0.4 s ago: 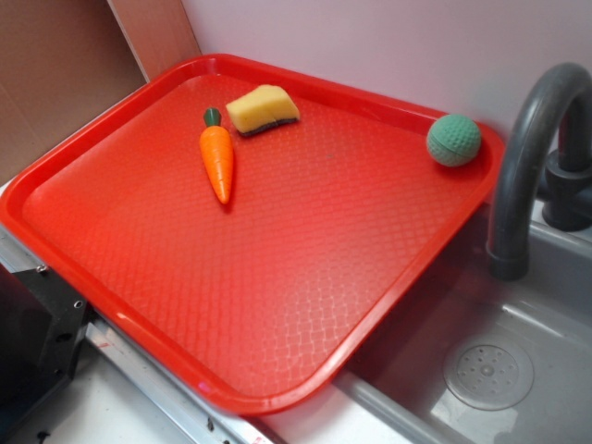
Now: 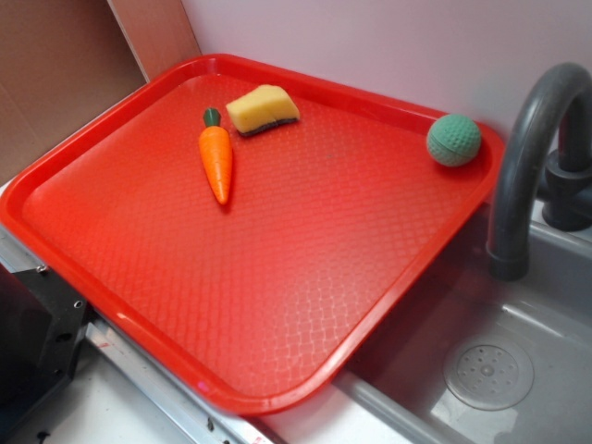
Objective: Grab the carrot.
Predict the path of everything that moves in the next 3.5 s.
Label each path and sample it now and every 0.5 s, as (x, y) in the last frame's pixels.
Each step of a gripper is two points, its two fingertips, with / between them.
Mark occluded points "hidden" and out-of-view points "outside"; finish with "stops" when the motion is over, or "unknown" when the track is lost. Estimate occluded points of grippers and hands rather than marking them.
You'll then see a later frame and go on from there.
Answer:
orange toy carrot: (216, 155) (215, 155) (214, 155) (212, 156) (206, 157) (198, 158) (180, 140) (162, 121)
robot's right gripper: outside outside/(53, 4) (86, 53)/(168, 36) (152, 113)/(223, 97) (157, 148)/(223, 139) (177, 160)/(239, 147) (190, 166)/(244, 157) (158, 144)/(206, 136)

